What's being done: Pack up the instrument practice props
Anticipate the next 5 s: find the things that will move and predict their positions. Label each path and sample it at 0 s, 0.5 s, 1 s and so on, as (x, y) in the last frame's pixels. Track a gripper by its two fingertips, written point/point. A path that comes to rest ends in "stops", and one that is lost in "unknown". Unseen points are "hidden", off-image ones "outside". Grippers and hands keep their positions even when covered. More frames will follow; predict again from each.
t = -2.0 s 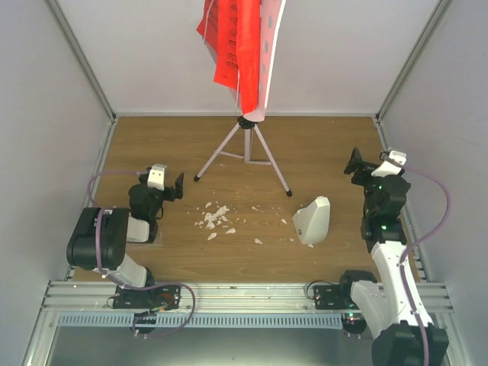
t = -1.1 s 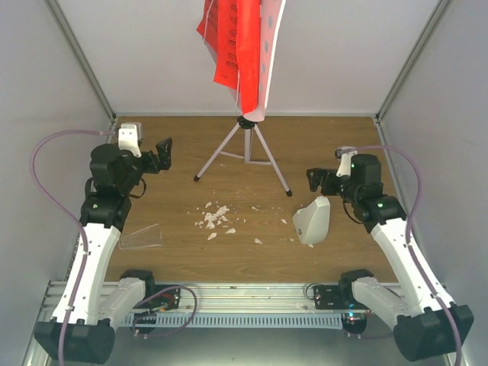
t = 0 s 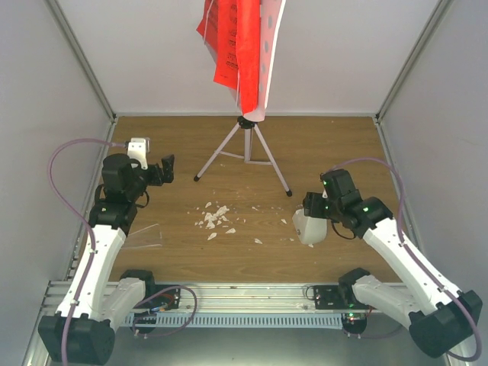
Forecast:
white metronome: (311, 222) (305, 225) (271, 218) (246, 229) (244, 234) (245, 234) (245, 234) (245, 234) (245, 234) (245, 234) (249, 234)
robot's left gripper: (143, 155)/(173, 156) (145, 157)/(175, 158) (154, 158)/(183, 163) (156, 158)/(185, 164) (159, 158)/(187, 165) (166, 160)/(192, 167) (208, 216)/(219, 217) (214, 238)/(223, 237) (220, 240)/(227, 240) (227, 238)/(232, 238) (237, 250)/(242, 251)
robot's right gripper: (304, 203)/(323, 205) (303, 204)/(319, 204) (261, 201)/(273, 192) (239, 222)/(246, 208) (236, 229)/(242, 214) (236, 223)/(250, 195) (275, 226)/(292, 223) (269, 232)/(280, 233) (266, 232)/(275, 234) (265, 233)/(272, 234) (261, 221)/(269, 222)

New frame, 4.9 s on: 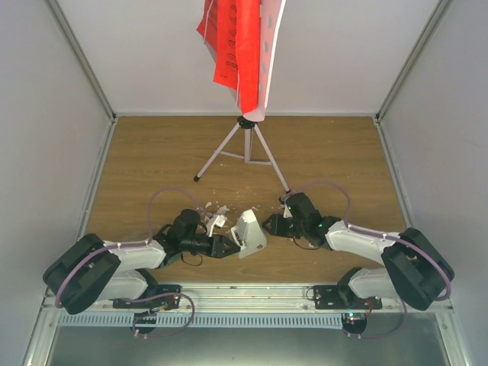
robot's left gripper: (235, 248)/(240, 249) (231, 241)/(241, 244) (220, 229)/(231, 228) (230, 226)/(237, 226) (233, 228)/(238, 228) (235, 235)/(239, 235) (230, 236)/(240, 236) (223, 215)/(237, 218) (221, 210)/(236, 213) stops
robot's right gripper: (263, 225)/(270, 226) (265, 210)/(279, 211) (273, 238)/(286, 240) (268, 240)/(276, 242) (268, 240)/(275, 242) (269, 233)/(277, 235) (272, 221)/(281, 222) (273, 216)/(291, 201) (252, 239)/(268, 215) (246, 237)/(267, 214) (247, 235)/(268, 213)

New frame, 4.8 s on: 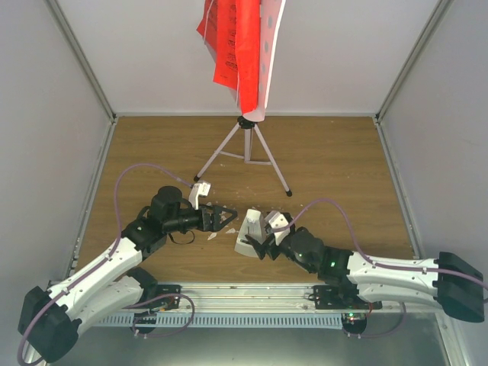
robot's left gripper: (221, 211)/(236, 214) (221, 212)/(237, 214) (224, 215)/(239, 218) (235, 211)/(249, 216) (238, 210)/(251, 214) (239, 210)/(251, 215) (239, 210)/(251, 214) (239, 208)/(251, 214) (238, 208)/(250, 214) (228, 204)/(245, 211) (178, 210)/(199, 202)
robot's right gripper: (246, 235)/(268, 213) (248, 236)/(269, 215) (251, 234)/(269, 217) (252, 231)/(269, 216) (255, 230)/(270, 217) (256, 229)/(271, 217) (256, 228)/(272, 216) (256, 227)/(273, 215) (255, 227)/(272, 214) (254, 225)/(277, 208) (274, 200)/(302, 190)

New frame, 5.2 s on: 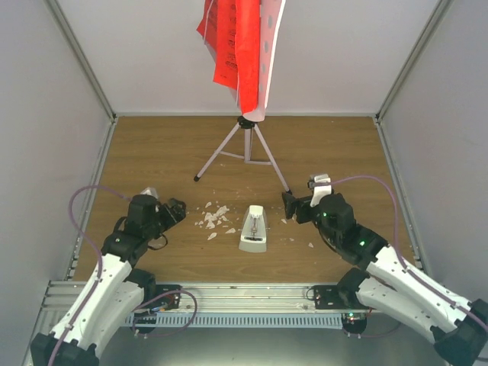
clear plastic metronome cover: (142, 238) (142, 238) (142, 238) (142, 238) (142, 238) (142, 236) (144, 231) (149, 222) (158, 194) (204, 187) (255, 211)
robot's left gripper: (165, 218)/(184, 204) (147, 243)/(160, 223) (145, 253)/(152, 234) (146, 251)/(151, 238) (144, 252)/(149, 240) (144, 248)/(149, 239) (147, 242)/(149, 238) (147, 232)/(147, 231) (152, 205)/(153, 205) (196, 195)/(196, 195) (250, 215)/(250, 215)
robot's right gripper: (284, 193)/(312, 188) (305, 186)/(333, 190) (305, 189)/(332, 194) (304, 190)/(331, 194) (304, 192)/(330, 196) (304, 191)/(330, 195) (304, 191)/(330, 194) (304, 190)/(331, 193) (306, 187)/(333, 189) (299, 188)/(322, 182) (291, 195)/(300, 178)

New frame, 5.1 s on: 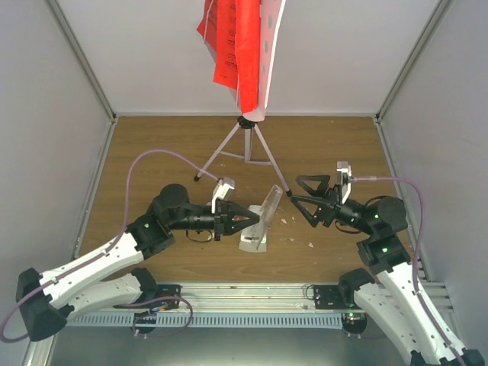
clear plastic metronome cover: (265, 216) (280, 214) (280, 211) (280, 210) (280, 210) (280, 210) (282, 207) (289, 200) (291, 203) stops
robot's left gripper: (258, 217)/(258, 218) (273, 216)/(273, 217) (274, 213)/(274, 213) (274, 212)/(274, 212) (274, 211)/(274, 212) (274, 211)/(274, 211) (270, 202)/(273, 216) (235, 220)/(251, 229) (234, 235)/(252, 242) (235, 238)/(254, 245) (243, 239)/(260, 248)
robot's right gripper: (292, 197)/(297, 179) (291, 208)/(287, 183) (284, 210)/(279, 188) (283, 204)/(277, 186) (283, 204)/(276, 189) (282, 203)/(276, 189) (282, 202)/(280, 189) (287, 193)/(297, 184) (289, 196)/(300, 187) stops

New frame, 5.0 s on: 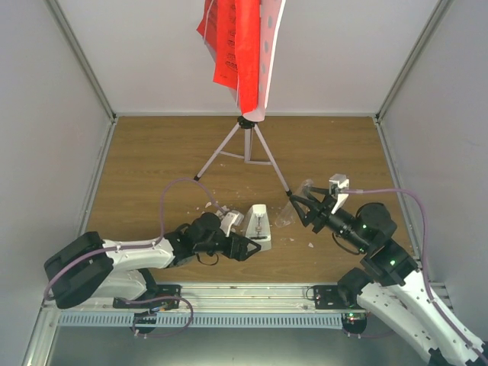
clear plastic metronome cover: (293, 204) (291, 211) (290, 218) (275, 228) (277, 229) (274, 229) (271, 229) stops
robot's left gripper: (244, 240)/(260, 248) (252, 236)/(268, 247) (214, 184)/(235, 193) (191, 167)/(214, 176) (186, 165)/(211, 176) stops
robot's right gripper: (291, 197)/(303, 189) (288, 204)/(301, 197) (286, 210)/(300, 202) (268, 226)/(282, 215) (270, 223)/(285, 214) (266, 222)/(281, 213) (264, 224)/(279, 214) stops

